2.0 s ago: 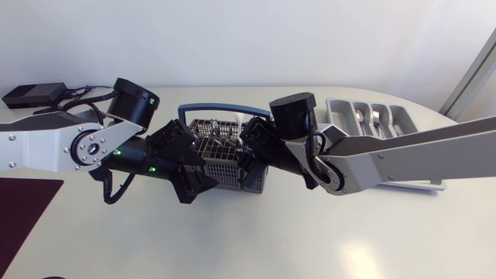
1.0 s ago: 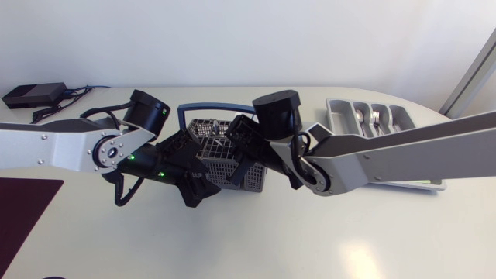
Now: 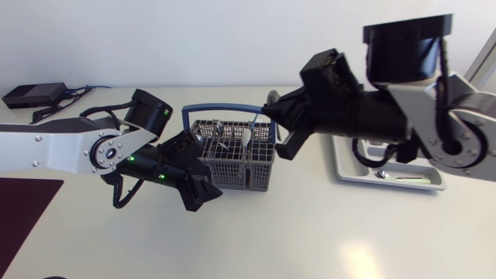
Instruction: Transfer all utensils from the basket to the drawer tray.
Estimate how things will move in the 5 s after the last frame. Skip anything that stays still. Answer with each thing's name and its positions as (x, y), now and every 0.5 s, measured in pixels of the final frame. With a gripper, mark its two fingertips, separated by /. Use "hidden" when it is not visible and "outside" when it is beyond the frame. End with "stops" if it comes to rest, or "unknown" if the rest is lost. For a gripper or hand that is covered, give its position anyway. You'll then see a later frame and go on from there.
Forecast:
small metal spoon: (275, 115) (369, 139) (411, 154) (409, 168) (400, 175) stops
robot's left gripper: (211, 173)/(223, 196) (209, 167)/(221, 192) (211, 169)/(223, 195) (211, 169)/(224, 195) (210, 167)/(223, 193) (210, 166)/(223, 193) (208, 165)/(221, 190) (209, 163)/(221, 186) (212, 160)/(224, 182) stops
robot's right gripper: (262, 111)/(264, 109) (365, 133)/(366, 132) (401, 155)/(402, 154) (397, 168)/(400, 165) (395, 171)/(415, 148) (324, 167)/(346, 144) (241, 153)/(267, 138) (234, 145)/(256, 139) (236, 133)/(251, 130) (236, 137)/(247, 135) (237, 135)/(238, 135)

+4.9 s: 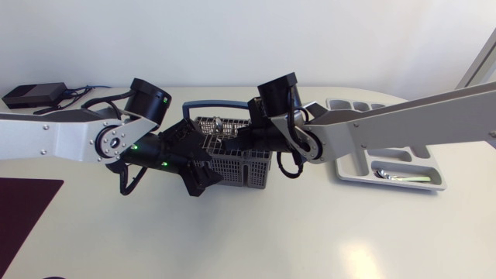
white plastic spoon: hidden hidden (239, 129) (239, 123) hidden hidden hidden (235, 116) (272, 136) (364, 155) (395, 167)
robot's right gripper: (238, 137)/(240, 137) (235, 133)/(236, 133) (234, 126)/(234, 125) (233, 116)/(233, 116) (233, 117)/(233, 117) (235, 120)/(235, 119) (235, 121)/(236, 121) (233, 104)/(234, 103) (261, 127)/(261, 127) (368, 149)/(368, 149) (408, 161)/(408, 160)

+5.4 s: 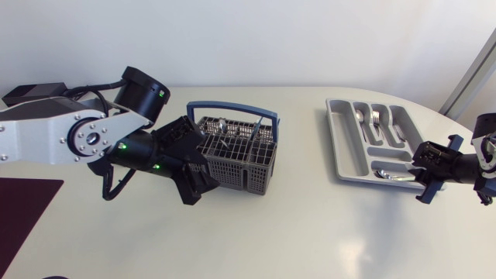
robot's left gripper: (207, 162)/(220, 187) (199, 157)/(212, 183) (186, 153)/(198, 179) (179, 151)/(189, 175) (181, 153)/(191, 176) (190, 154)/(199, 176) (193, 153)/(202, 175) (193, 153)/(202, 175) (196, 155)/(204, 178) stops
robot's right gripper: (407, 174)/(411, 167) (397, 171)/(414, 144) (307, 166)/(328, 132) (246, 150)/(260, 134) (264, 143)/(266, 142) (232, 144)/(243, 132) (228, 151)/(238, 141) (232, 144)/(233, 143) (224, 137)/(224, 137) (216, 120)/(216, 120) (230, 123)/(230, 123)

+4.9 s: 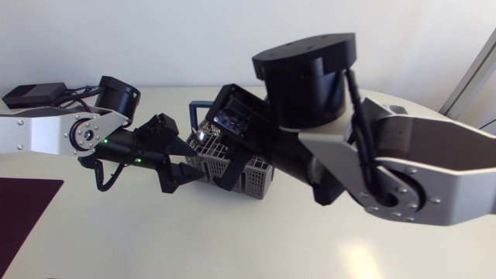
slim metal teaspoon: hidden (296, 150) (374, 161) (409, 167) (408, 170) (405, 174) stops
robot's left gripper: (198, 153)/(206, 177) (197, 150)/(207, 173) (200, 153)/(210, 178) (201, 155)/(211, 180) (200, 155)/(210, 181) (185, 147)/(197, 170) (172, 133)/(187, 150) (169, 137)/(183, 149) (182, 138)/(196, 151) (185, 144)/(198, 158) (182, 135)/(197, 147)
robot's right gripper: (221, 120)/(221, 119) (297, 137)/(297, 137) (368, 148)/(368, 148) (397, 158)/(397, 158) (401, 163)/(400, 157) (387, 156)/(386, 131) (313, 172)/(319, 145) (286, 172)/(290, 161) (280, 160)/(281, 159) (288, 147)/(288, 146) (288, 149)/(300, 132)

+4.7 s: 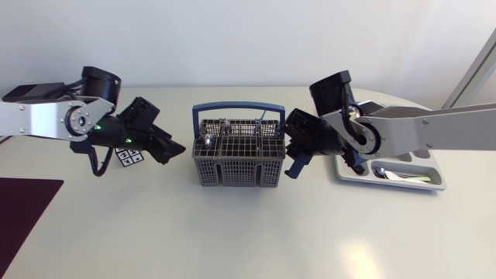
large metal spoon: (212, 146) (212, 146) (212, 146) (212, 146) (210, 142) (210, 139) (222, 142) (235, 146) (235, 149) (236, 153) (240, 157)
robot's left gripper: (172, 136)/(187, 150) (190, 132)/(206, 142) (200, 140)/(216, 148) (209, 139)/(226, 146) (209, 139)/(226, 145) (199, 116)/(215, 117) (198, 83)/(214, 87) (231, 121)/(243, 137) (238, 134)/(239, 135) (237, 138)/(237, 139) (231, 131)/(235, 140)
robot's right gripper: (287, 150)/(292, 143) (285, 151)/(298, 131) (281, 152)/(295, 131) (281, 155)/(295, 134) (282, 158)/(296, 137) (280, 154)/(294, 132) (270, 164)/(284, 136) (243, 174)/(255, 139) (235, 163)/(242, 146) (231, 160)/(232, 155) (235, 164)/(236, 163)

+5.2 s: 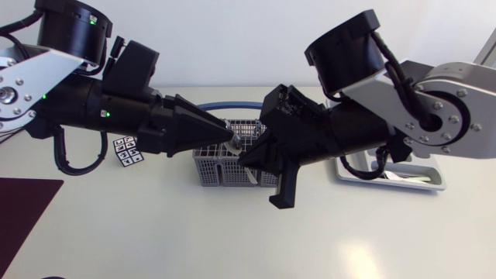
large metal spoon: (243, 158) (305, 147) (394, 143) (404, 165) (395, 170) (395, 170) (395, 170) (395, 170) hidden hidden hidden
shiny metal spoon: hidden (208, 143) (208, 143) (208, 143) (208, 143) (208, 143) (208, 143) (208, 143) (213, 139) (218, 136) (222, 132)
robot's left gripper: (225, 126)/(233, 138) (185, 93)/(199, 111) (199, 127)/(210, 151) (199, 126)/(208, 152) (198, 123)/(205, 148) (200, 126)/(204, 149) (206, 128)/(207, 136) (207, 133)/(207, 134) (200, 116)/(200, 116) (186, 102)/(186, 102) (207, 110)/(207, 110)
robot's right gripper: (239, 166)/(239, 165) (304, 156)/(304, 155) (390, 149)/(391, 149) (400, 170)/(400, 168) (402, 182)/(414, 157) (383, 178)/(397, 148) (376, 178)/(389, 148) (375, 177)/(389, 146) (374, 179)/(387, 147) (366, 172)/(383, 138) (314, 169)/(335, 133)

